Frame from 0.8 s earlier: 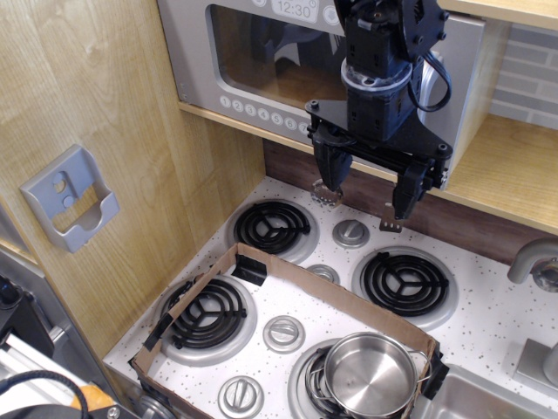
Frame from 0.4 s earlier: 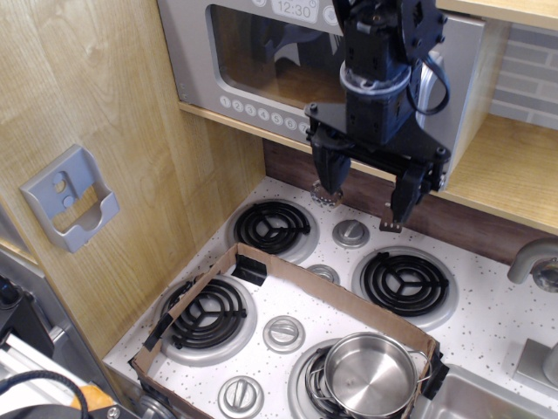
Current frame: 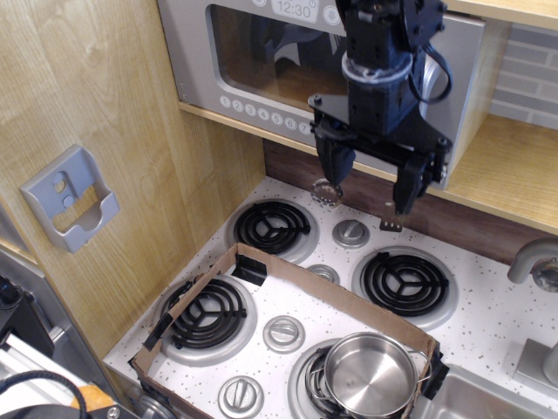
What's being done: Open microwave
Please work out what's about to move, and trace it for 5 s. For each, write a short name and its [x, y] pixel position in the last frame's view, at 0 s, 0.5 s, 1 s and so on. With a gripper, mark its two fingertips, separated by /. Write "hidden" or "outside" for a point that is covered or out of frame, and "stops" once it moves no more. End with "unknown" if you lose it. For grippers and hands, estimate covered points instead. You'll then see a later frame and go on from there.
gray microwave door: [315, 72] [315, 72] [315, 72] [311, 77] [308, 83] [304, 88] [305, 88] [305, 87] [305, 87] [301, 92] [284, 105]
black two-finger gripper: [334, 185]/[402, 214] [353, 145]/[420, 170] [372, 106]/[439, 126] [369, 121]/[422, 136] [365, 135]/[405, 146] [350, 145]/[413, 159] [391, 196]/[476, 218] [481, 188]/[545, 213] [522, 171]/[556, 197] [481, 165]/[523, 195] [411, 169]/[471, 201]

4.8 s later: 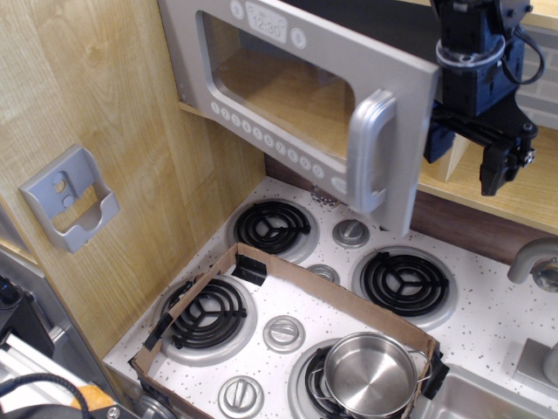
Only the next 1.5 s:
gray microwave door: [296, 97] [264, 117] [237, 134] [216, 146]
black two-finger gripper: [431, 162]/[487, 196] [382, 179]/[448, 210] [330, 199]/[397, 227] [274, 222]/[331, 247]

